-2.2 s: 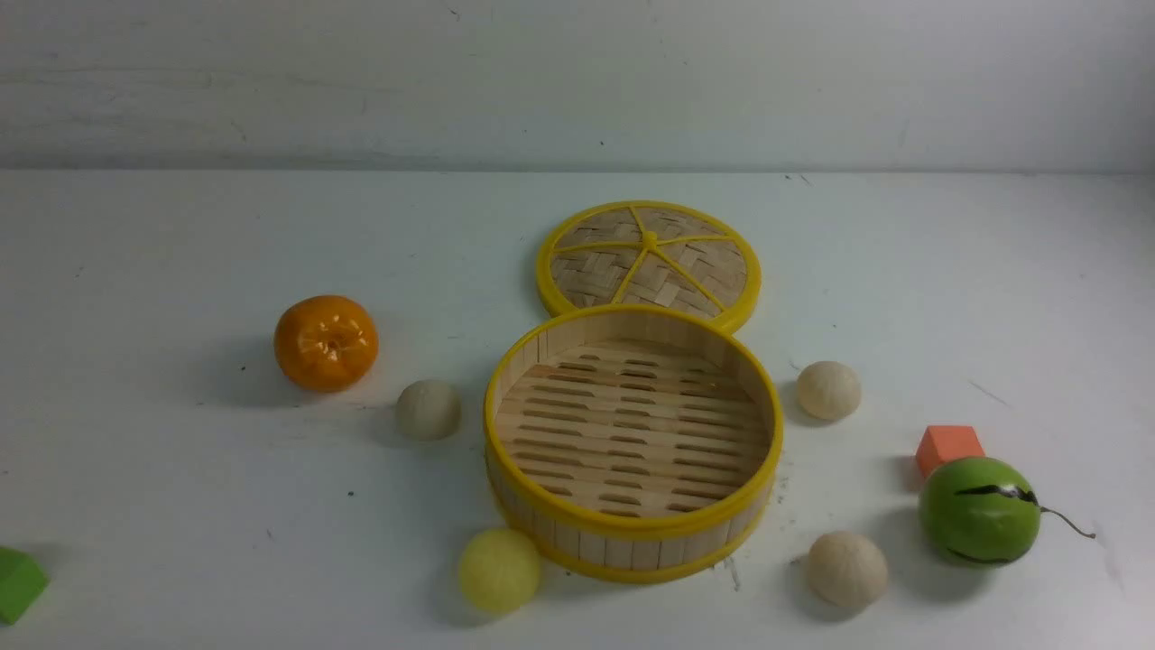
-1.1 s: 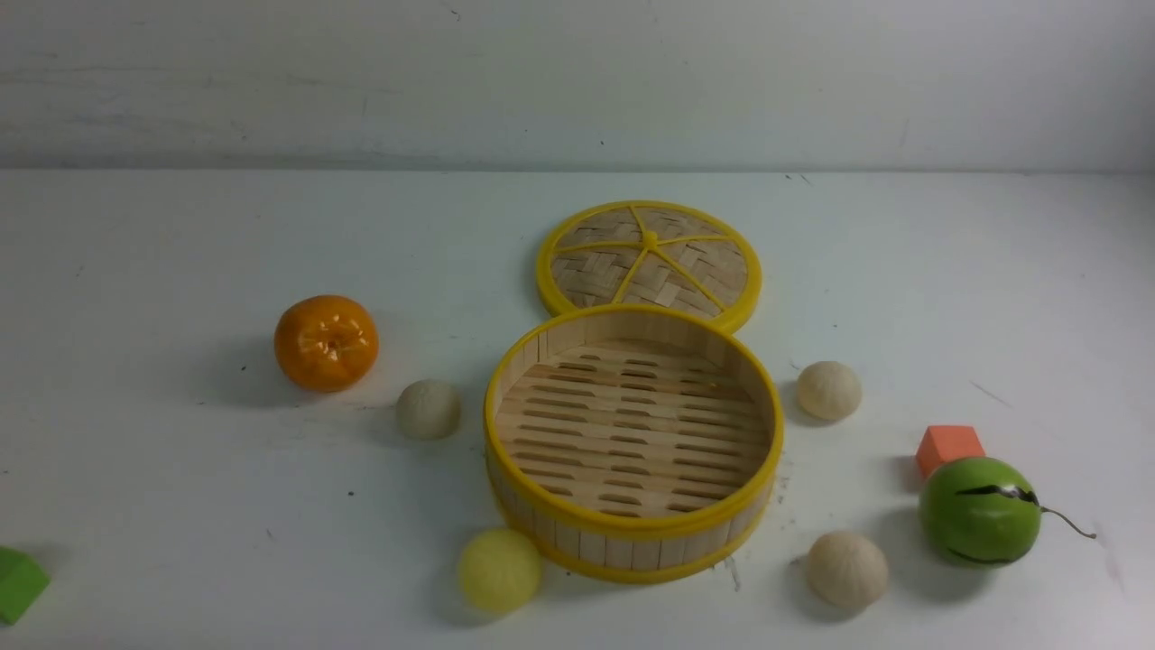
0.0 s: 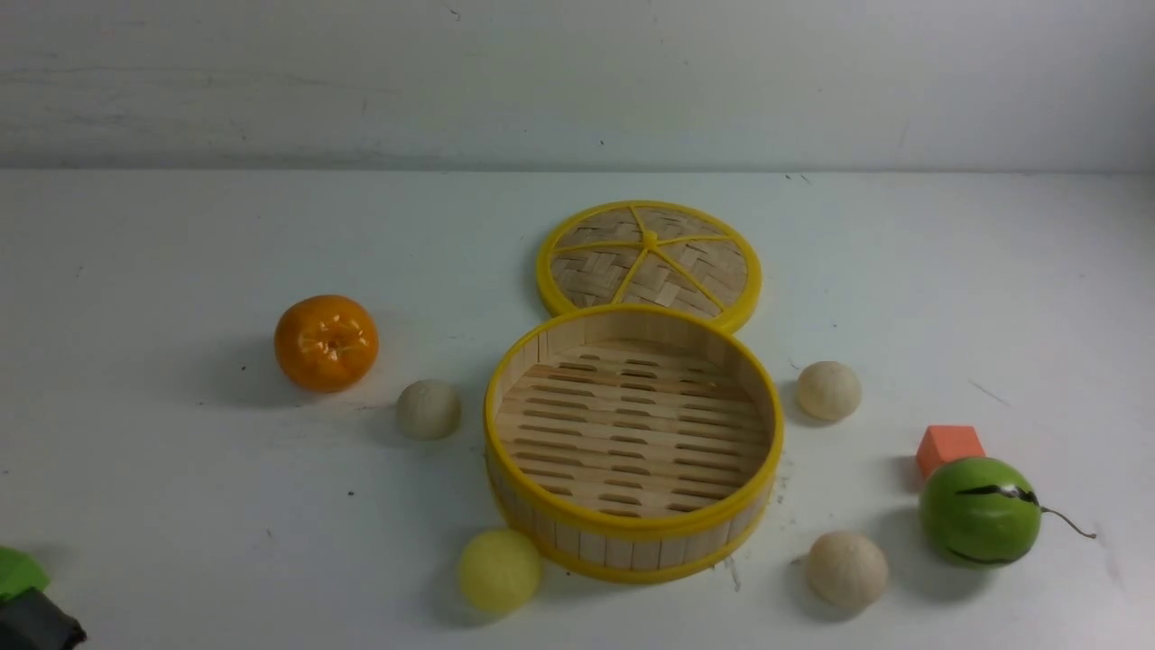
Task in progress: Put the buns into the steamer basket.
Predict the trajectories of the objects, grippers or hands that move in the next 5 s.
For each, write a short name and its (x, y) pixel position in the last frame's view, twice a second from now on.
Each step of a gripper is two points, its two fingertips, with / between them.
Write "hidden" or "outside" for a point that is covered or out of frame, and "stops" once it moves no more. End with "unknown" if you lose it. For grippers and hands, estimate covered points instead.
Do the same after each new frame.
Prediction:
white bun: (430, 410) (430, 410) (430, 410) (430, 410) (430, 410) (430, 410) (425, 413) (422, 410) (518, 361) (572, 360) (585, 367)
robot's left gripper: (13, 590)/(13, 590) outside (355, 453)/(355, 453) (437, 392)/(437, 392) (429, 354)/(460, 364) (438, 373)/(468, 383) (434, 388)/(462, 399) (444, 393)/(444, 394) (444, 315)/(445, 315) (621, 342)/(622, 342) (609, 350)/(611, 351)

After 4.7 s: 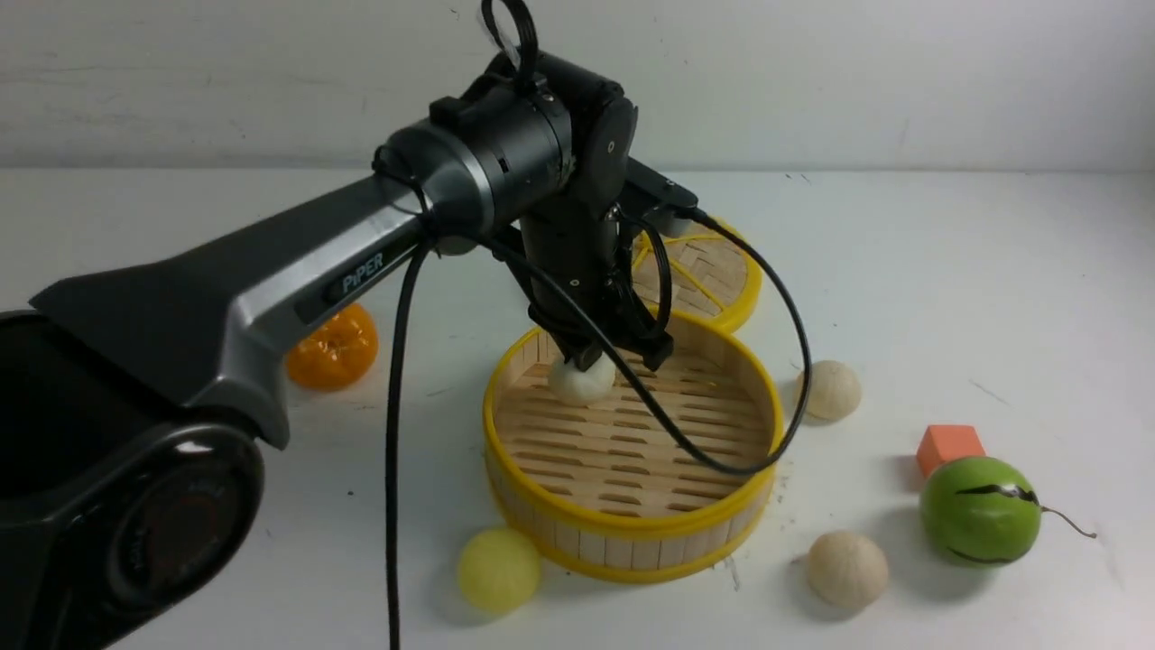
yellow bun: (500, 571) (500, 571) (500, 571) (500, 571) (500, 571) (500, 571) (500, 571) (500, 569) (494, 576) (464, 566) (505, 455)
robot's left gripper: (612, 351)/(613, 351) (610, 333)/(620, 340) (598, 324)/(633, 347) (540, 278)/(541, 278) (463, 547)/(469, 549) (525, 562)/(559, 584) (516, 538)/(547, 562) (516, 531)/(546, 556) (516, 547)/(541, 568) (505, 561)/(505, 561) (481, 470)/(481, 470)

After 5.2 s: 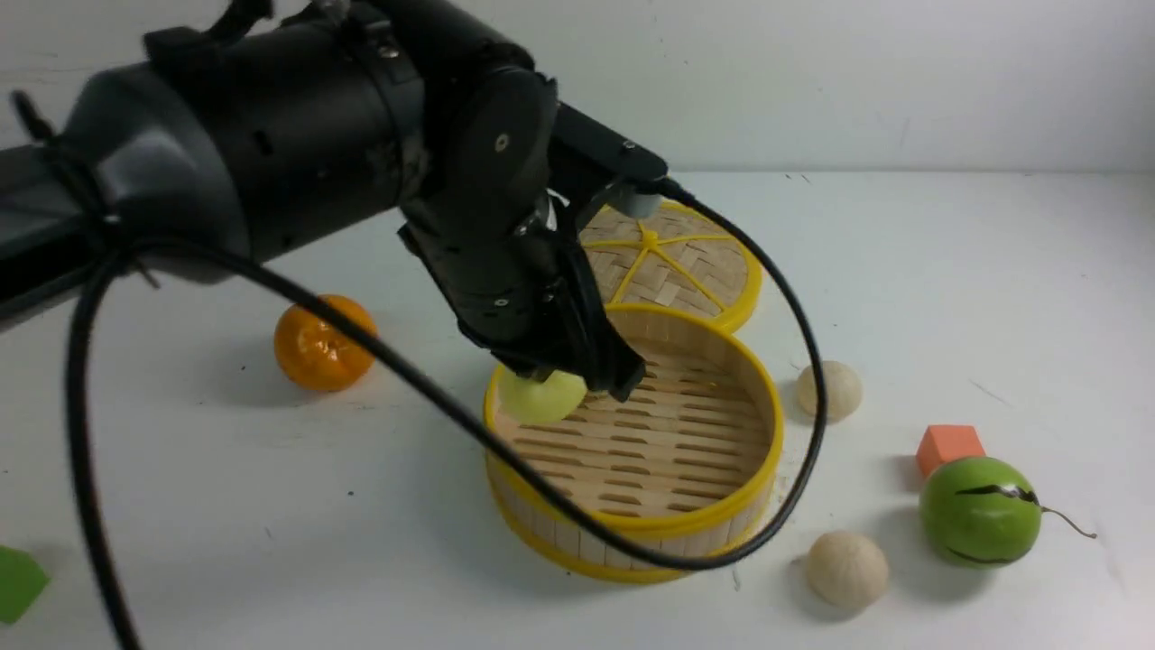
yellow bun: (541, 385) (576, 437) stops
robot's left gripper: (558, 363)/(558, 363) (614, 429)/(614, 429) (598, 423)/(611, 434) (584, 383)/(622, 412) (496, 310)/(497, 310) (325, 517)/(325, 517) (158, 640)/(158, 640) (140, 633)/(140, 633) stops
robot's right gripper: outside outside outside outside outside outside outside outside (972, 587)/(1014, 582) (835, 571)/(878, 553) (817, 567)/(870, 553)

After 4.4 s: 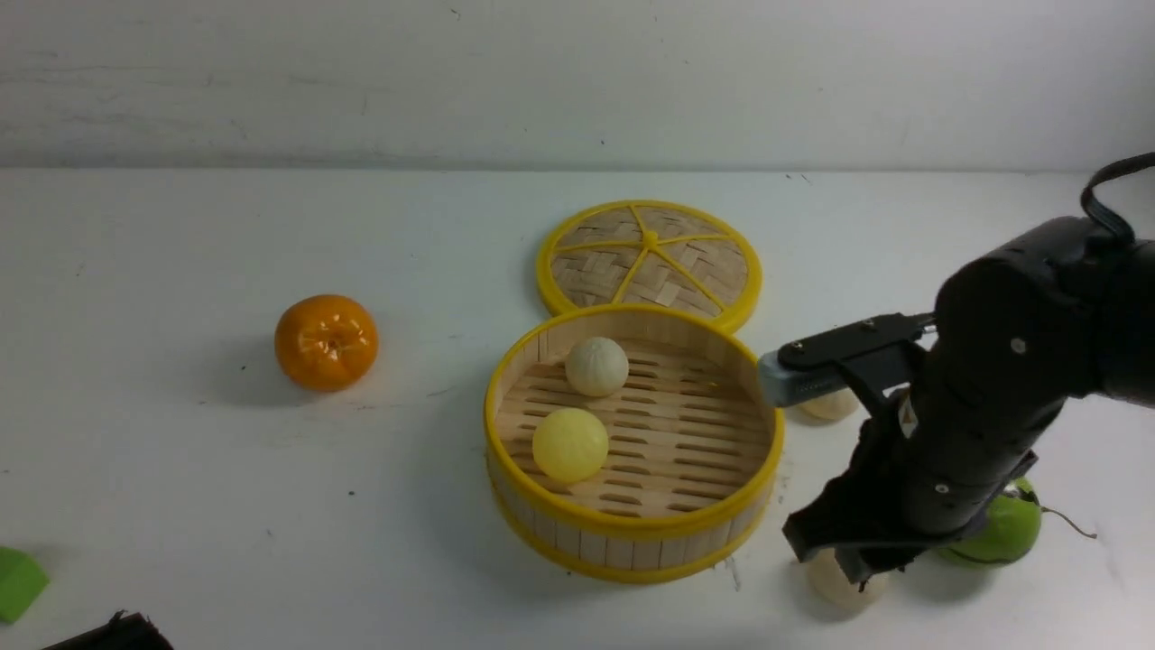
white bun: (846, 569) (846, 569) (846, 569) (845, 569) (845, 572) (854, 572) (879, 489) (796, 446) (713, 402) (677, 386) (677, 386)
robot's right gripper: (846, 574)/(885, 557) (819, 566)/(872, 551) (818, 555)/(872, 541) (813, 559)/(857, 549) (822, 568)/(855, 559) (851, 569)/(857, 567) (879, 490)/(883, 489) (684, 372)/(687, 372) (675, 378)/(682, 377) (665, 373)/(715, 364) (843, 306)/(911, 296)

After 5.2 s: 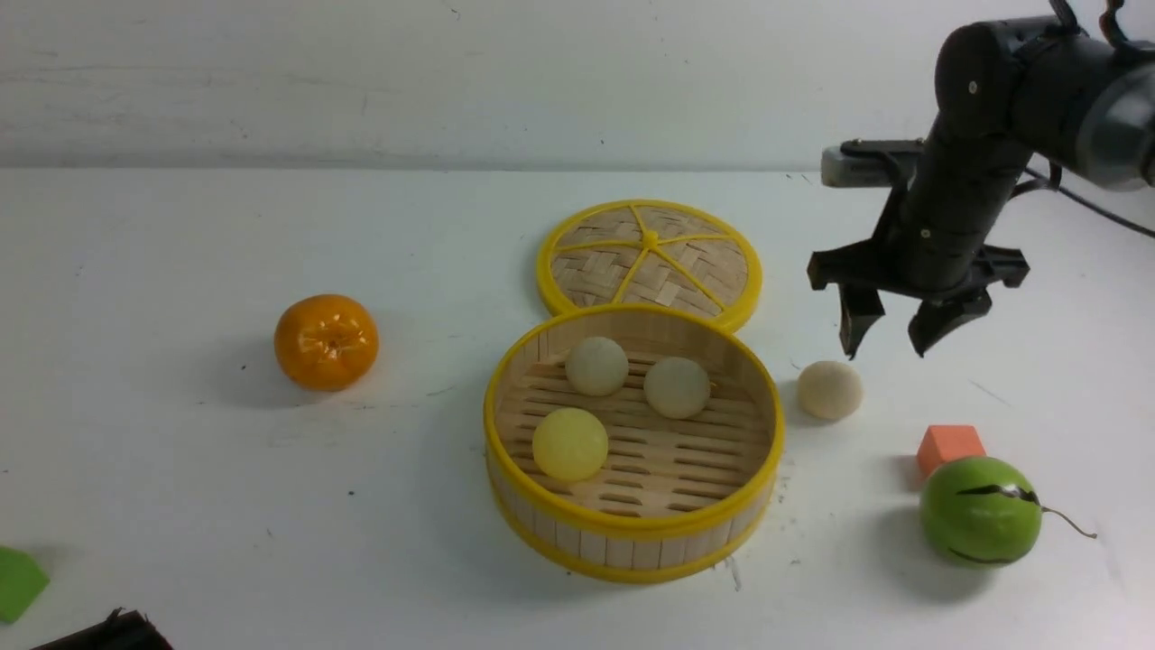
white bun: (828, 390) (828, 390) (828, 390) (831, 388) (769, 350) (703, 374) (670, 441) (664, 453) stops
robot's right gripper: (848, 343)/(911, 341) (815, 375)/(874, 376) (810, 389)/(855, 387) (825, 390)/(842, 389) (829, 330)/(835, 330) (688, 371)/(693, 370) (660, 435)/(669, 433) (631, 446)/(682, 436) (642, 363)/(702, 354) (1042, 496)/(1043, 496) outside

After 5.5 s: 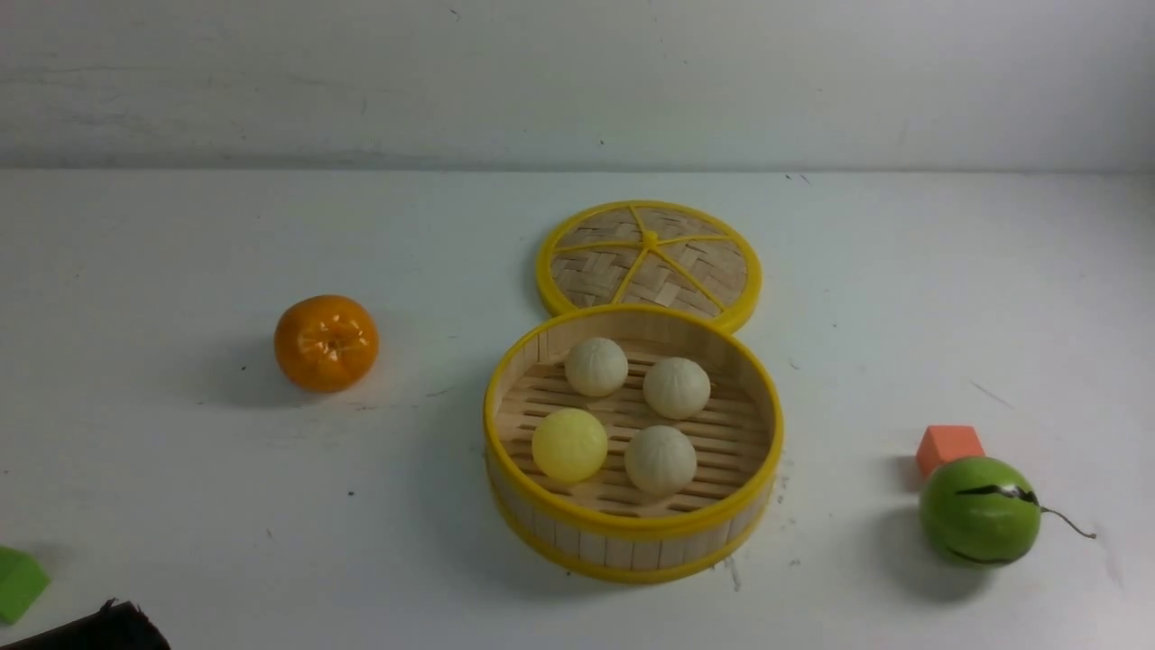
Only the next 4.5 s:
robot's left gripper: (131, 621)/outside (130, 620)/outside (130, 620)/outside (130, 620)/outside (126, 612)/(149, 644) outside outside stops

